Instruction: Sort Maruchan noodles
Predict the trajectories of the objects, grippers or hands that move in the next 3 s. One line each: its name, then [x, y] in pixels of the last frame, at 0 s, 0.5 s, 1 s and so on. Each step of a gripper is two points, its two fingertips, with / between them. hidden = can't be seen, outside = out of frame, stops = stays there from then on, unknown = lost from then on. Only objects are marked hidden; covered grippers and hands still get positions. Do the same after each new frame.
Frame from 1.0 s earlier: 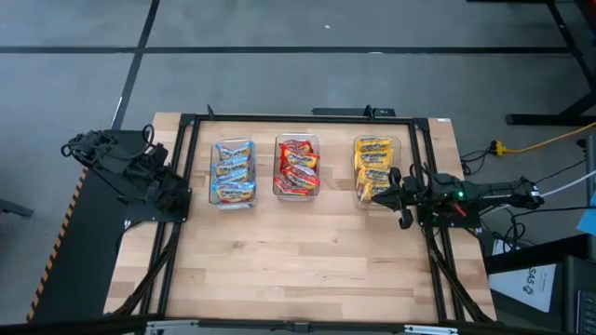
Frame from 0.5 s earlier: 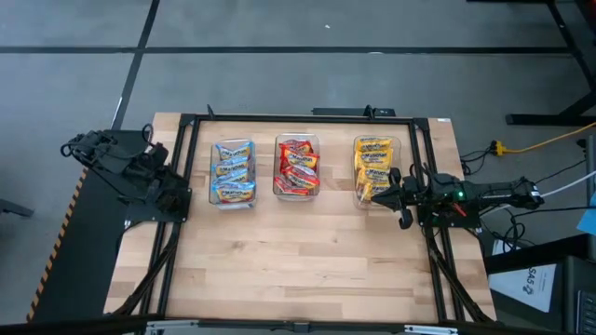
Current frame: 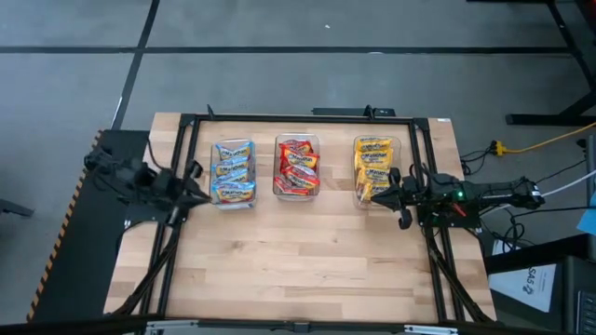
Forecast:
robot's left gripper: [211, 198]/[210, 200] [226, 203]/[226, 205] [234, 198]/[233, 200] [236, 187]/[236, 189] stops

